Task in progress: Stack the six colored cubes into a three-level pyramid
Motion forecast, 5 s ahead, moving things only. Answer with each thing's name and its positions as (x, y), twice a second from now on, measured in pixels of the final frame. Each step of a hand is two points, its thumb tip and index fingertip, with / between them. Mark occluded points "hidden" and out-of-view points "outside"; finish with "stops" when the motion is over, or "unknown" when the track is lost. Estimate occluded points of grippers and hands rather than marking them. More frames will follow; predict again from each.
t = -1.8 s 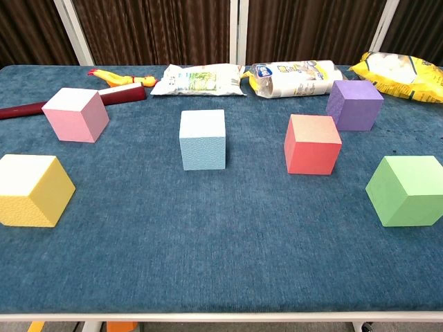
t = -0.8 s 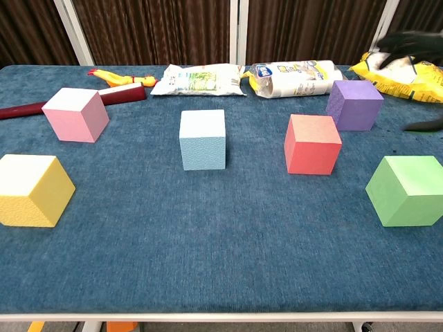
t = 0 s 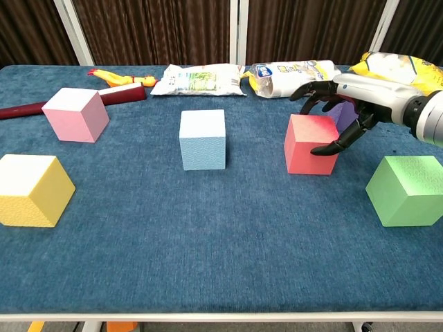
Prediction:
red cube: (311, 144) (296, 127) (265, 128) (246, 134) (243, 137) (241, 139) stops
green cube: (410, 191) (410, 191) (410, 191) (410, 191) (410, 191) (410, 191) (410, 191) (410, 191) (410, 191) (410, 191) (405, 170)
right robot hand: (311, 152)/(291, 99) (296, 133)/(281, 94) (263, 133)/(250, 98) (242, 138)/(230, 105) (239, 142)/(227, 108) (237, 145)/(225, 110) (238, 147)/(222, 92) (284, 125)/(264, 55) (393, 130)/(385, 88) (427, 177)/(401, 124) (421, 191)/(389, 129)

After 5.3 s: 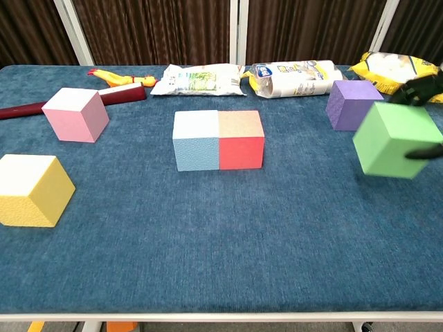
green cube: (397, 140) (327, 120) (291, 130) (285, 134) (280, 136) stops
left robot hand: outside outside outside outside outside outside outside outside outside (0, 202)/(35, 135) (2, 212)/(34, 140)
right robot hand: (406, 156)/(390, 103) (334, 131)/(318, 89) (297, 140)/(281, 100) (289, 144)/(274, 104) (284, 146)/(267, 106) (281, 146)/(261, 106) (281, 151)/(258, 103) (299, 132)/(275, 69) (368, 89)/(345, 15) (394, 92)/(371, 17) (396, 95)/(374, 20)

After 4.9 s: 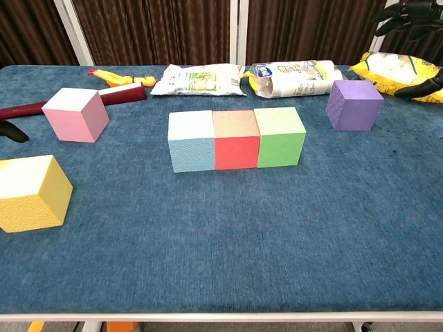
yellow cube: (30, 193) (30, 193) (48, 164) (126, 98) (191, 88) (230, 90) (255, 98) stops
left robot hand: (0, 211)/(28, 140) (11, 214)/(57, 140) (41, 178)/(68, 122) (120, 108)/(145, 57) (189, 96)/(209, 51) (231, 98)/(245, 53) (258, 107)/(268, 63) (263, 111)/(273, 68) (264, 109)/(274, 66) (263, 111)/(276, 63) (227, 96)/(243, 41)
right robot hand: (395, 94)/(372, 19) (403, 98)/(380, 24) (409, 87)/(390, 12) (422, 64)/(408, 2) outside outside outside outside outside outside outside

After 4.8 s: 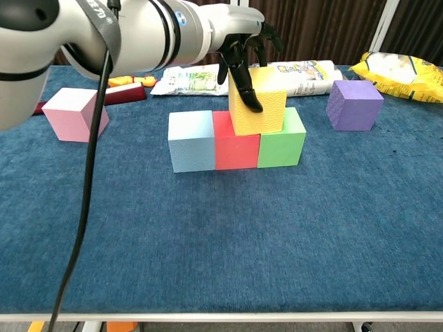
pink cube: (77, 115) (77, 115) (77, 115) (71, 114) (71, 114) (75, 116) (76, 115) (88, 104) (127, 80) (169, 74) (189, 88)
left robot hand: (262, 111)/(281, 50) (174, 74)/(185, 27) (105, 98)/(123, 48) (78, 127)/(103, 74) (72, 125)/(97, 72) (66, 122)/(94, 69) (60, 128)/(87, 84) (75, 114)/(91, 76) (112, 90)/(126, 47) (156, 84)/(168, 39) (179, 98)/(190, 55)

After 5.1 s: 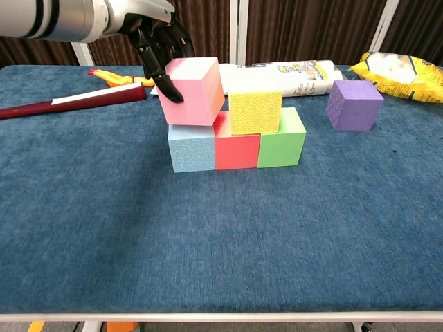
yellow cube: (255, 100) (258, 100) (262, 100) stops
pink cube: (191, 91) (199, 92) (204, 96) (203, 101) stops
left robot hand: (182, 101)/(192, 58) (192, 102)/(199, 56) (196, 107)/(204, 62) (194, 112)/(209, 66) (179, 96)/(198, 37) (143, 92)/(165, 28) (125, 97)/(149, 34) (124, 100)/(147, 38) (125, 102)/(148, 42) (125, 101)/(147, 41) (129, 100)/(149, 41)
right robot hand: outside outside outside outside (430, 75)/(408, 19) (367, 95)/(344, 17) (295, 105)/(277, 35) (277, 103)/(261, 56) (276, 101)/(258, 64) (275, 104)/(256, 67) (282, 109)/(261, 41)

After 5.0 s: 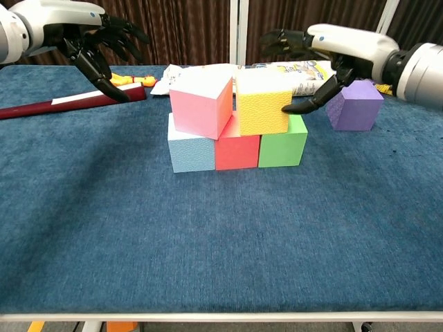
pink cube: (203, 102) (203, 102) (203, 102) (202, 101) (198, 100) (190, 96) (200, 95) (204, 97) (205, 99) stops
left robot hand: (129, 100)/(149, 41) (154, 104)/(179, 48) (167, 112)/(193, 62) (174, 117)/(190, 69) (176, 115)/(185, 68) (171, 111)/(175, 67) (182, 111)/(183, 68) (188, 112)/(186, 70) (189, 114)/(187, 72) (187, 115)/(186, 70) (165, 111)/(172, 59)
right robot hand: (282, 109)/(261, 41) (343, 56)/(330, 10) (368, 42)/(360, 0) (371, 46)/(364, 0) (375, 45)/(366, 0) (376, 44)/(368, 0) (380, 42)/(373, 0) stops

